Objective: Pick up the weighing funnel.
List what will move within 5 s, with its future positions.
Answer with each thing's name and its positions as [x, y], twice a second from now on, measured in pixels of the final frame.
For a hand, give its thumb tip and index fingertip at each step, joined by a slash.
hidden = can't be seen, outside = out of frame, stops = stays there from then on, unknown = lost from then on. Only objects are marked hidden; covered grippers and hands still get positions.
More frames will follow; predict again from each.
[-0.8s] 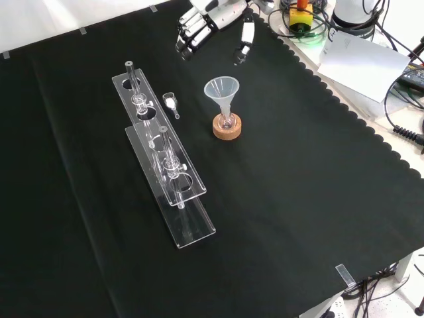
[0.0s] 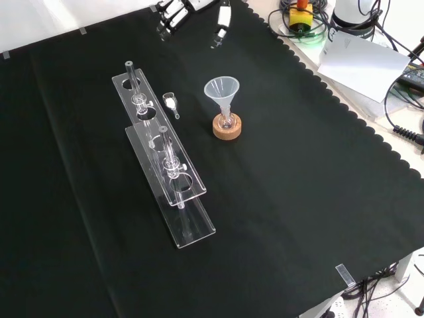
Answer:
white and black robot hand: [213, 47]/[164, 39] [205, 57]/[159, 52] [197, 66]/[154, 64] [191, 75]/[150, 75] [189, 81]/[152, 80] [188, 87]/[154, 86] [187, 92]/[156, 90] [187, 94]/[158, 93] [185, 96]/[158, 95] [184, 97]/[159, 96] [183, 99]/[160, 97]

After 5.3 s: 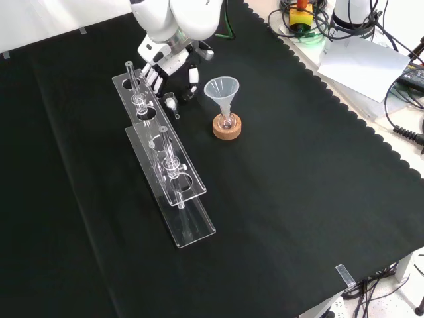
glass weighing funnel with white powder: [171, 104] [172, 104] [173, 104] [174, 103] [174, 104] [174, 104] [171, 98] [167, 88] [164, 73] [171, 58] [180, 52]
white and black robot hand: [182, 100]/[161, 98] [182, 100]/[162, 99] [182, 100]/[164, 100] [182, 100]/[164, 100] [182, 101]/[164, 101] [182, 101]/[164, 102] [180, 96]/[161, 96] [177, 87]/[156, 86] [175, 73]/[152, 70] [182, 60]/[157, 56] [191, 53]/[166, 49]

